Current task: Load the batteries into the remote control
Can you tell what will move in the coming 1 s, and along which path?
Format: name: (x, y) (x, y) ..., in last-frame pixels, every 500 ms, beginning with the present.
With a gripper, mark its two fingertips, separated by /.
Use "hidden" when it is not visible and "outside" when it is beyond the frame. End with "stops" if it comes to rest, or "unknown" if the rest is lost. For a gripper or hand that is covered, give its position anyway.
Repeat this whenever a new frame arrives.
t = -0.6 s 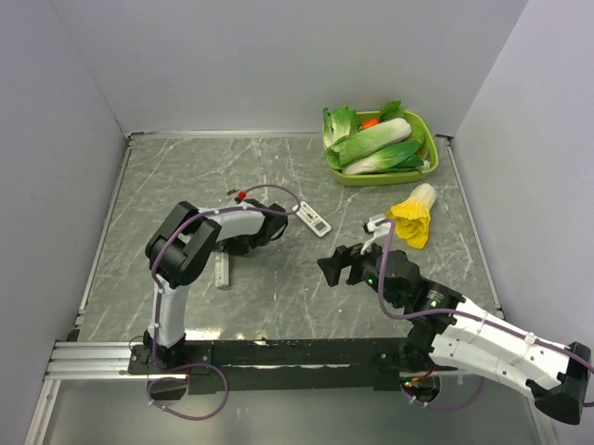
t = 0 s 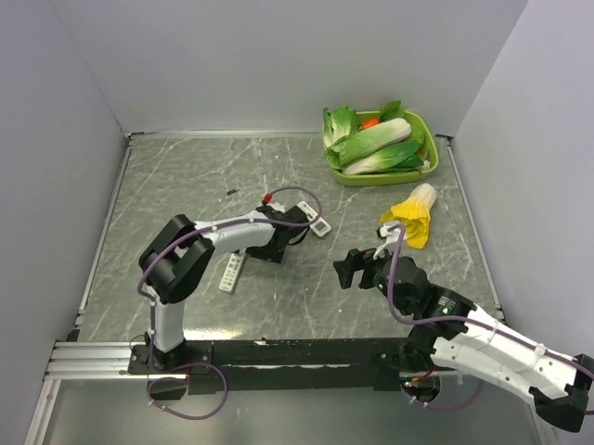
robot's left gripper: (233, 250)/(262, 257) (224, 234)/(254, 227) (141, 230)/(172, 215)
robot's right gripper: (336, 262)/(364, 255) (369, 256)/(400, 254) (405, 250)/(437, 254)

